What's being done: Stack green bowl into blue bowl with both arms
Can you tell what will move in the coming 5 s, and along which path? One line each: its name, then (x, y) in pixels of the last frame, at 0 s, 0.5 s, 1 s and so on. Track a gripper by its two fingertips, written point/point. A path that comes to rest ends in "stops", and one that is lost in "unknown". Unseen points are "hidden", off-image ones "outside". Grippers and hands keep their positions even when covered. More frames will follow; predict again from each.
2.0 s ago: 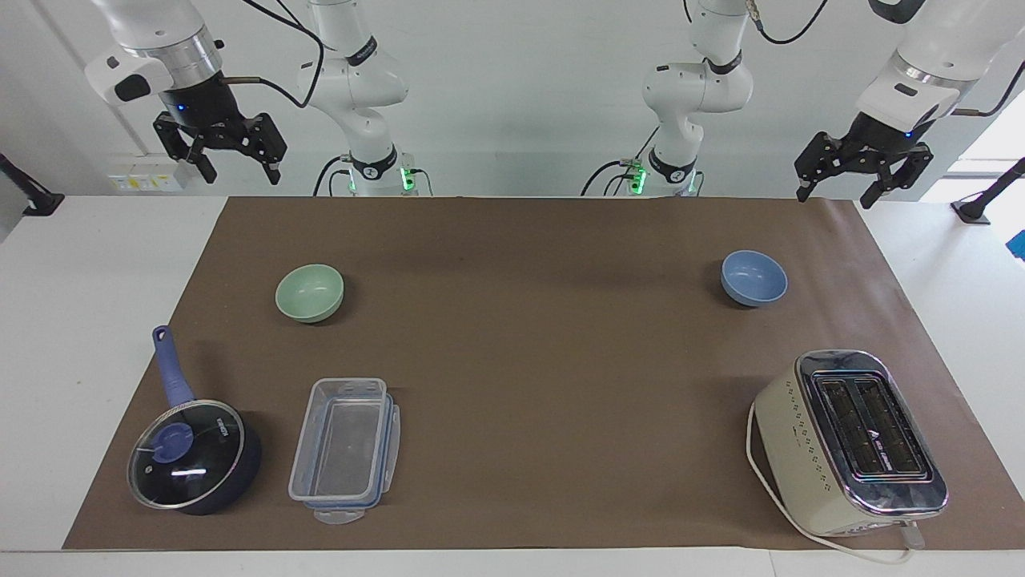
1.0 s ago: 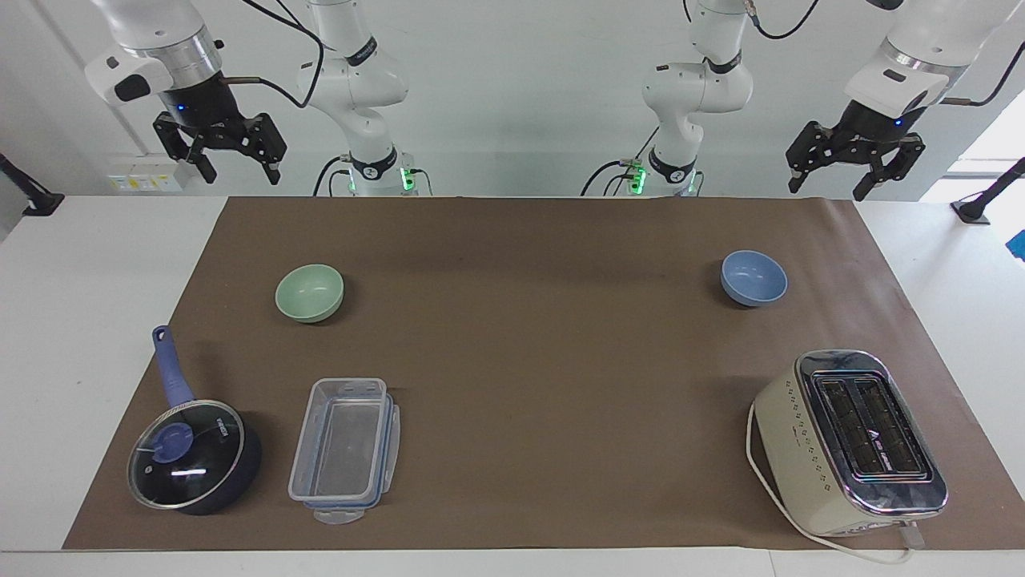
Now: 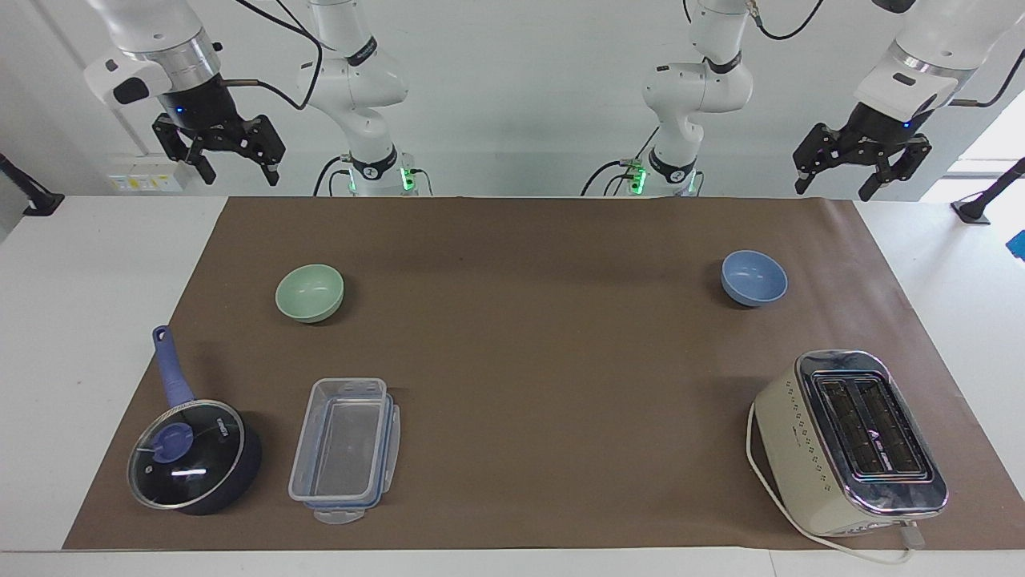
blue bowl: (754, 279) (754, 279) (754, 279) (754, 279) (754, 279) (754, 279) (754, 279) (754, 279) (754, 279) (758, 266) (702, 260)
robot's left gripper: (800, 190)/(859, 196) (801, 188)/(860, 194) (802, 192)/(859, 197) (816, 213)/(868, 218) (826, 230)/(870, 240) (803, 259)/(835, 271) (786, 276)/(811, 286) (777, 280)/(801, 289) (778, 286)/(782, 288) (780, 279)/(781, 279) (699, 274)/(701, 275)

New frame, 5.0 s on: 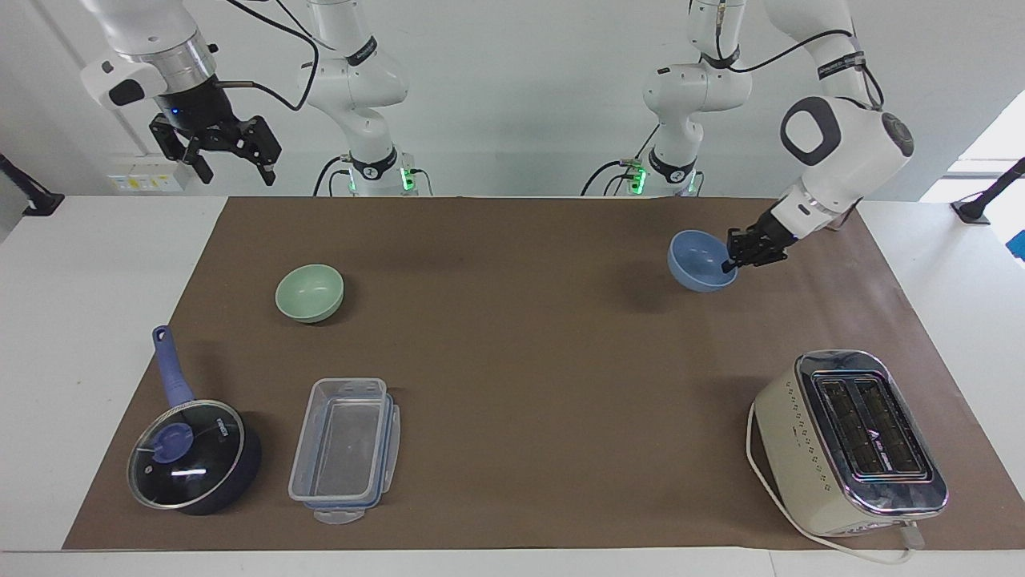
blue bowl: (702, 260) (592, 275) (543, 282) (519, 287) stops
green bowl: (309, 293) (309, 293) (309, 293) (309, 293) (309, 293) (309, 293) (309, 293) (310, 293) (319, 288) (359, 280) (447, 284)
robot's left gripper: (698, 274)/(699, 275) (583, 284)/(585, 284) (543, 289)/(544, 289) (533, 289)/(564, 288) (611, 275)/(655, 277) (711, 235)/(763, 243) (777, 189)/(836, 198) (786, 197)/(846, 205) (792, 192)/(853, 199) stops
robot's right gripper: (211, 179)/(269, 181) (211, 179)/(269, 181) (210, 181)/(267, 184) (216, 220)/(269, 222) (235, 269)/(283, 267) (247, 293)/(292, 288) (261, 298)/(304, 293) (279, 300)/(290, 299) (272, 294)/(275, 293) (316, 289)/(319, 288) (407, 291)/(409, 291)

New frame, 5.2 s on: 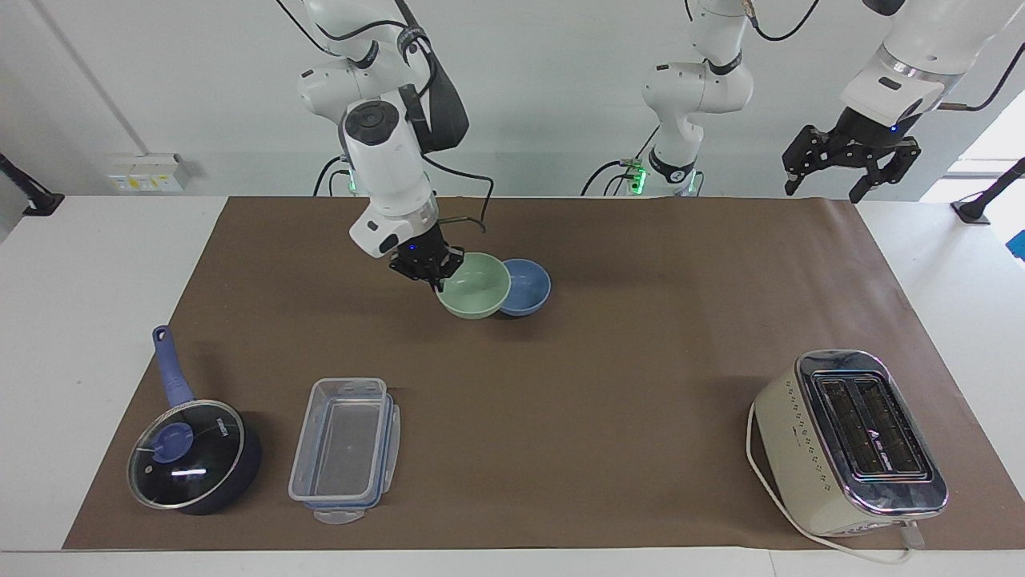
green bowl: (474, 285) (501, 285) (517, 271) (520, 273) (521, 276) (520, 278) stops
robot's right gripper: (435, 289)/(437, 289) (490, 282)/(492, 282) (483, 274)/(485, 274) (489, 276)/(491, 276) (489, 279)/(491, 279) (488, 281)/(490, 281) (488, 283)/(490, 282) (485, 284)/(495, 284) (471, 285)/(506, 283) (414, 283)/(461, 285) (329, 241)/(380, 246)

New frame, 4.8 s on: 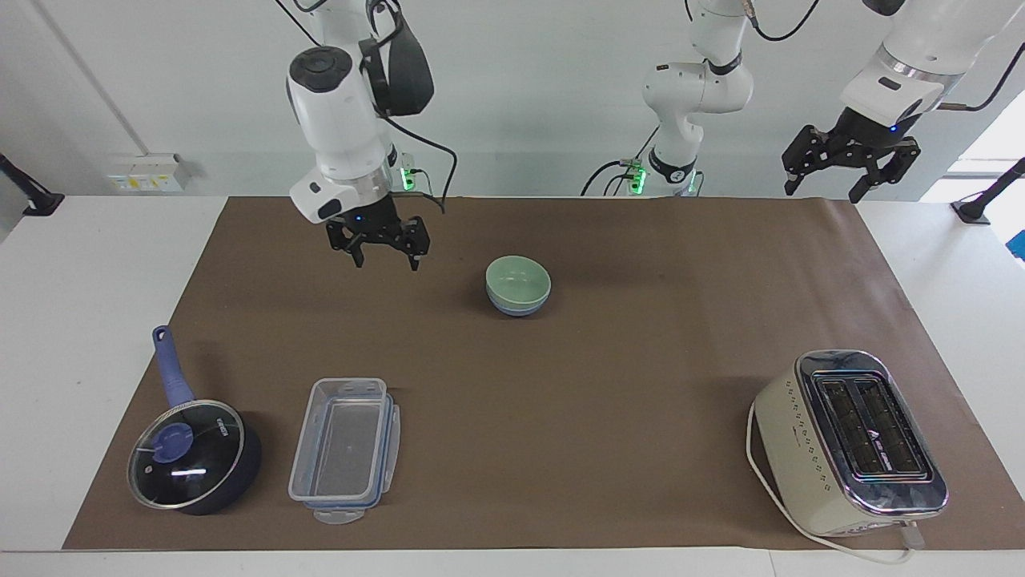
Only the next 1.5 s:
robot's right gripper: (363, 264)/(414, 267) (277, 211)/(328, 216) (209, 196)/(261, 201) (213, 191)/(269, 195)

